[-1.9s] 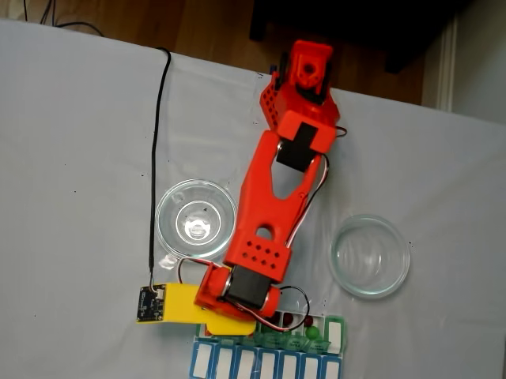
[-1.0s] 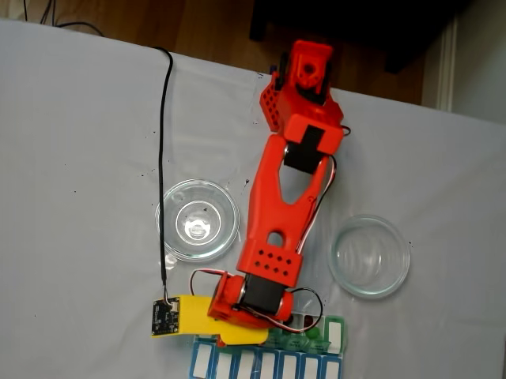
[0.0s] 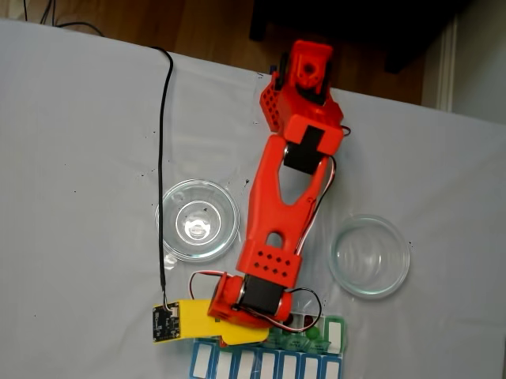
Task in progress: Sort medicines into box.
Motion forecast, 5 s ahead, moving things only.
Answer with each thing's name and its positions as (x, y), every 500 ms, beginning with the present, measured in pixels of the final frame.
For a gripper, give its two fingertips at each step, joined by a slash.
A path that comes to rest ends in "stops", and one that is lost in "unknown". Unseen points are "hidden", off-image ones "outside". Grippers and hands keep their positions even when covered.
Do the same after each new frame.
green MON lid: (316, 346) (316, 346) (316, 346) (316, 346) (316, 346) (316, 346) (316, 346) (316, 346) (316, 344) (314, 338) (314, 333)
robot gripper: (224, 323)/(238, 323) (224, 311)/(237, 311) (224, 299)/(236, 298) (231, 291)/(241, 290) (263, 301)/(272, 300) (296, 310)/(304, 310) (318, 341)/(325, 341) (313, 352)/(320, 352) (313, 343)/(320, 343) (309, 329)/(317, 329) (305, 324)/(313, 324)

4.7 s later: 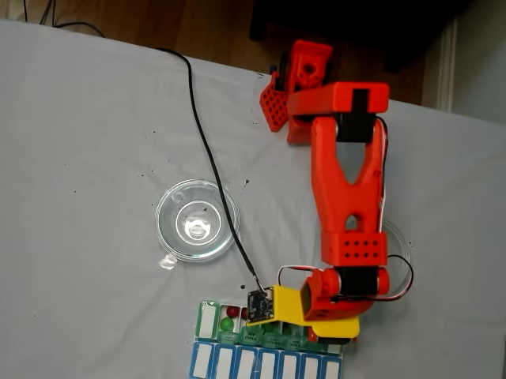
green TUE lid: (295, 343) (295, 343) (295, 343) (295, 343) (295, 343) (295, 341) (293, 334) (293, 331) stops
robot gripper: (308, 324)/(315, 324) (304, 324)/(311, 324) (304, 325)/(312, 325) (315, 331)/(322, 331) (307, 343)/(314, 343) (298, 347)/(305, 347) (290, 329)/(297, 329) (288, 321)/(295, 321) (284, 311)/(291, 311) (276, 316)/(283, 316) (269, 335)/(277, 335)

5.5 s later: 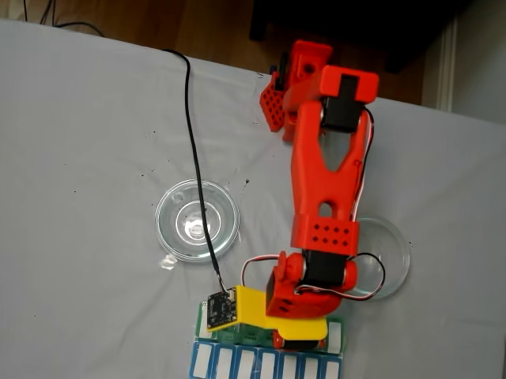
green WED lid: (272, 338) (271, 331) stops
green THU lid: (251, 336) (251, 336) (251, 336) (251, 336) (251, 336) (251, 335) (251, 334) (251, 331) (251, 326) stops
robot gripper: (275, 334)/(282, 335) (274, 326)/(281, 326) (273, 319)/(280, 319) (269, 318)/(277, 318) (266, 318)/(273, 318) (261, 321)/(268, 321) (255, 326)/(262, 326) (251, 329)/(258, 329) (254, 324)/(261, 324) stops

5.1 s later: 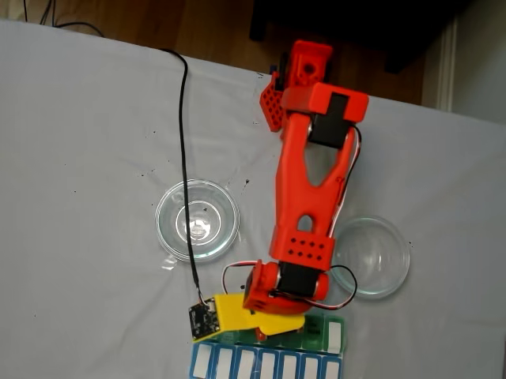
green FRI lid: (229, 337) (229, 337) hidden hidden (229, 331) (229, 328) (229, 325) stops
robot gripper: (257, 323)/(264, 323) (245, 340)/(252, 341) (233, 352)/(240, 353) (226, 345)/(233, 346) (227, 335)/(234, 335) (228, 330)/(235, 329) (229, 325)/(236, 324) (229, 320)/(236, 319) (231, 318)/(238, 317) (233, 307)/(239, 307) (252, 260)/(258, 260)

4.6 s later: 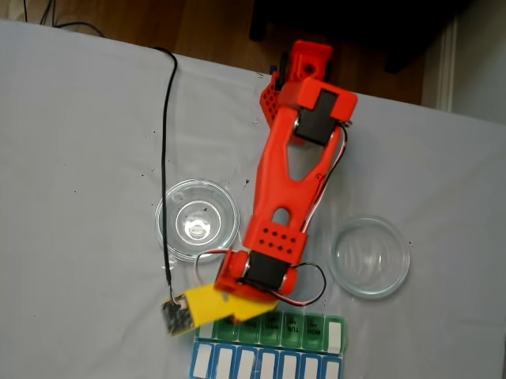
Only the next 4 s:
robot gripper: (233, 305)/(240, 304) (257, 248)/(262, 249) (276, 201)/(281, 204) (278, 194)/(283, 197) stops

